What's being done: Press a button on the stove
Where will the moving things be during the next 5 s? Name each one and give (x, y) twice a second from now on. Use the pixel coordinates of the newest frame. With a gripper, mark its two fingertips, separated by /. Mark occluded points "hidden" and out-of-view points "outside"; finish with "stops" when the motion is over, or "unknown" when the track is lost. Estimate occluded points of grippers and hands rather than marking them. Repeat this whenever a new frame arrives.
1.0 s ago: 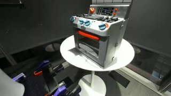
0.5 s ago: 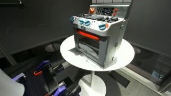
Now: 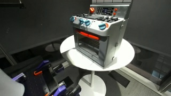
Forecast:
black robot gripper: outside outside outside outside (108, 5)/(115, 5) (111, 8)/(118, 8) (114, 9)/(120, 9) (115, 10)/(122, 10) (115, 11)/(123, 11) (109, 6)/(116, 5) (90, 0)/(95, 2)

